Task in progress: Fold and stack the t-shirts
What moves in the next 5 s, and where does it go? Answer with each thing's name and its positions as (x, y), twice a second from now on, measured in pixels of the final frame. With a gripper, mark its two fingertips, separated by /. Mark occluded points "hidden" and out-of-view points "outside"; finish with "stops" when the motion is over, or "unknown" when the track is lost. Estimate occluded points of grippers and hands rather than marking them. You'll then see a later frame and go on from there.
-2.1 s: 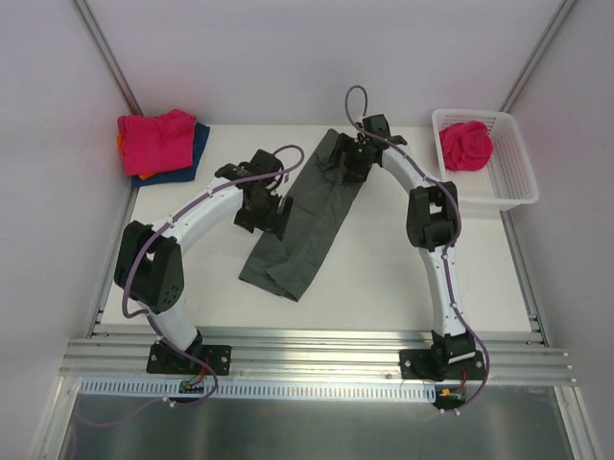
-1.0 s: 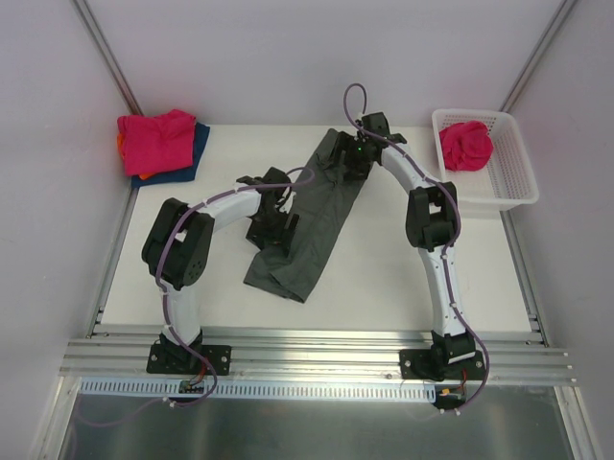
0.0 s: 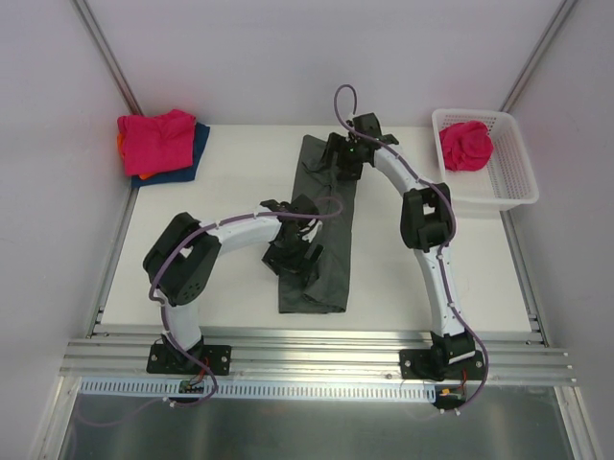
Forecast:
robot's left gripper: (278, 272)/(304, 284) (267, 213)/(297, 227) (259, 244)/(276, 248) (263, 280)/(280, 280) (268, 286)/(282, 284) (269, 286)/(283, 284) (271, 291)/(285, 288) (276, 299)/(288, 297) (278, 300)/(289, 298) (283, 301)/(287, 301) (283, 295)/(284, 295)
robot's right gripper: (318, 170)/(337, 178) (330, 154)/(355, 157) (347, 273)/(371, 273) (351, 284)/(366, 284) (334, 290)/(348, 289) (339, 297)/(352, 296) (338, 299)/(352, 299) (335, 302)/(347, 302) (334, 304)/(346, 304) (341, 309)/(344, 309) (341, 296)/(341, 296)

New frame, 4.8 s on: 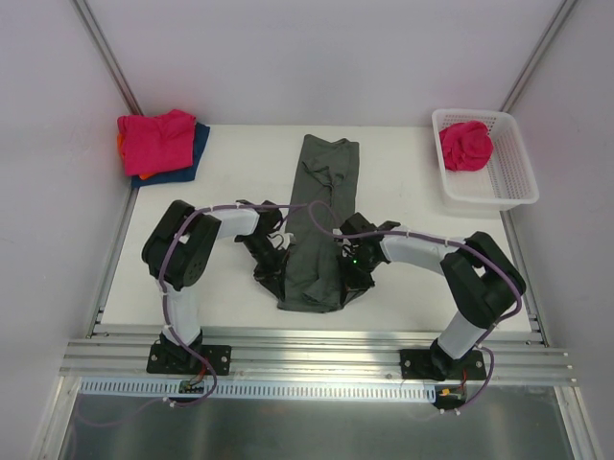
dark grey t-shirt: (319, 225) (321, 218) (322, 207) (322, 199) (322, 195) (320, 192) (319, 190) stops
robot's left gripper: (283, 299)/(284, 299) (288, 272)/(289, 272) (289, 256)/(290, 256) (292, 230)/(293, 230) (294, 219)/(295, 219) (292, 201)/(293, 202) (292, 194)/(293, 194) (293, 189)/(293, 189) (275, 180)/(302, 188) (254, 167)/(285, 172) (235, 158)/(268, 161)
robot's right gripper: (342, 302)/(342, 302) (341, 284)/(341, 284) (344, 255)/(344, 255) (346, 239)/(346, 239) (352, 216)/(352, 216) (345, 205)/(345, 205) (342, 201)/(342, 201) (344, 200)/(344, 200) (335, 195)/(360, 191) (322, 195)/(345, 192) (299, 216)/(321, 212)

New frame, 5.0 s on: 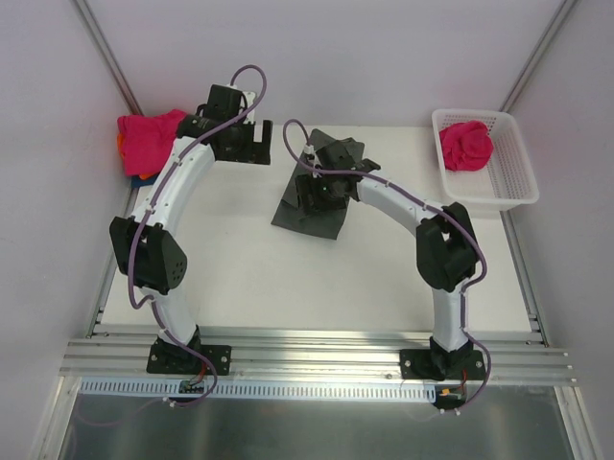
dark grey t-shirt: (318, 186) (318, 186) (318, 186) (318, 186) (318, 185) (319, 183) (319, 183) (319, 183) (319, 183) (318, 194) (330, 214)
robot's left gripper: (234, 158)/(268, 162) (224, 159)/(258, 161) (223, 168)/(257, 170) (226, 177)/(259, 178) (225, 175)/(259, 176) (216, 177)/(250, 177) (221, 185)/(253, 185) (222, 188)/(254, 188) (211, 176)/(245, 177) (204, 159)/(240, 161) (201, 157)/(237, 158)
robot's right gripper: (299, 217)/(321, 213) (297, 212)/(318, 207) (327, 176)/(350, 173) (299, 199)/(321, 195) (286, 218)/(309, 214) (294, 198)/(317, 195) (318, 173)/(341, 171) (293, 177)/(317, 174) (281, 207)/(304, 206) (280, 222)/(302, 223) (307, 246)/(330, 250)

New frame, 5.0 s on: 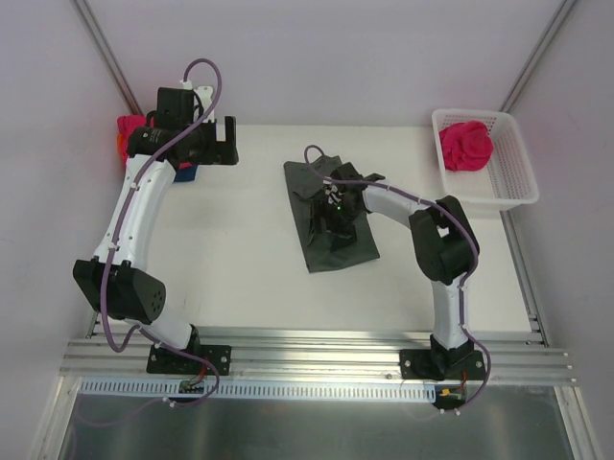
robot's left gripper: (201, 157)/(237, 158) (221, 172)/(249, 171) (270, 177)/(289, 177) (285, 193)/(303, 192) (296, 201)/(312, 200) (305, 209)/(321, 207) (302, 211)/(318, 208) (302, 210)/(313, 209) (306, 213)/(310, 212) (303, 212)/(304, 212) (296, 202)/(297, 202)
robot's right gripper: (308, 245)/(331, 250) (296, 220)/(320, 219) (343, 184)/(368, 186) (355, 217)/(380, 221) (363, 225)/(389, 231) (358, 230)/(383, 234) (353, 232)/(379, 235) (352, 231)/(378, 235) (352, 232)/(377, 235) (350, 231)/(376, 234) (346, 226)/(372, 230)

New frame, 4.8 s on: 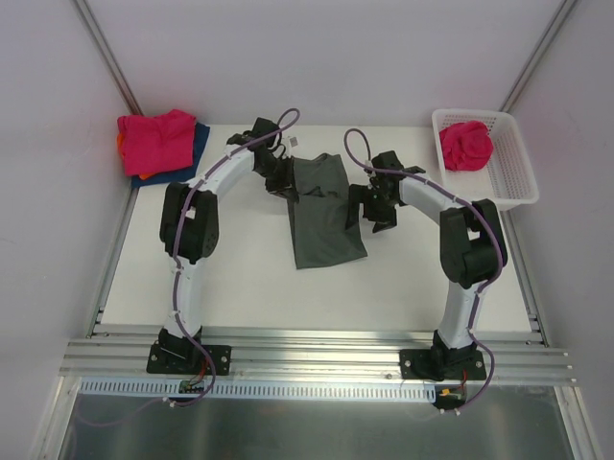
dark grey t-shirt: (323, 213) (322, 213) (319, 208) (310, 205) (309, 208) (311, 218) (315, 225) stops
robot's left gripper: (298, 200)/(298, 200) (292, 210)/(293, 210) (282, 207)/(303, 205) (268, 187)/(296, 186) (234, 178)/(264, 176) (206, 171)/(239, 167) (215, 213)/(245, 208) (220, 217)/(248, 210) (224, 213)/(252, 206) (234, 240)/(259, 231) (248, 261)/(266, 254)
robot's right gripper: (347, 227)/(372, 230) (346, 226)/(371, 230) (346, 227)/(371, 231) (340, 211)/(366, 215) (297, 202)/(321, 202) (278, 228)/(300, 228) (289, 241)/(313, 243) (312, 219)/(336, 221) (314, 217)/(339, 220) (331, 224)/(357, 226) (354, 264)/(375, 266)

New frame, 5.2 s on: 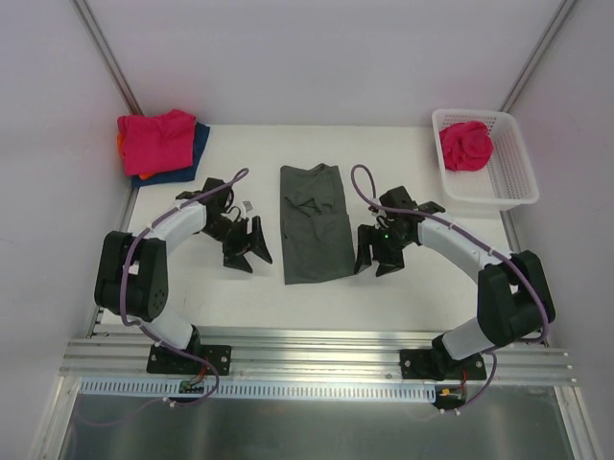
robot's left gripper: (253, 270)/(271, 261) (267, 272)/(283, 263) (276, 274)/(290, 265) (283, 279)/(295, 270) (284, 279)/(296, 271) (286, 278)/(295, 273) (287, 278)/(293, 274) (288, 278)/(293, 275) (288, 278)/(292, 275) (289, 277)/(291, 275) (288, 272)/(289, 272)
robot's right gripper: (355, 272)/(376, 274) (349, 266)/(368, 269) (347, 264)/(365, 268) (349, 272)/(364, 275) (341, 266)/(353, 268) (340, 267)/(351, 269) (339, 268)/(346, 269) (346, 273)/(354, 275) (348, 275)/(357, 277) (351, 274)/(352, 275) (350, 269)/(350, 269)

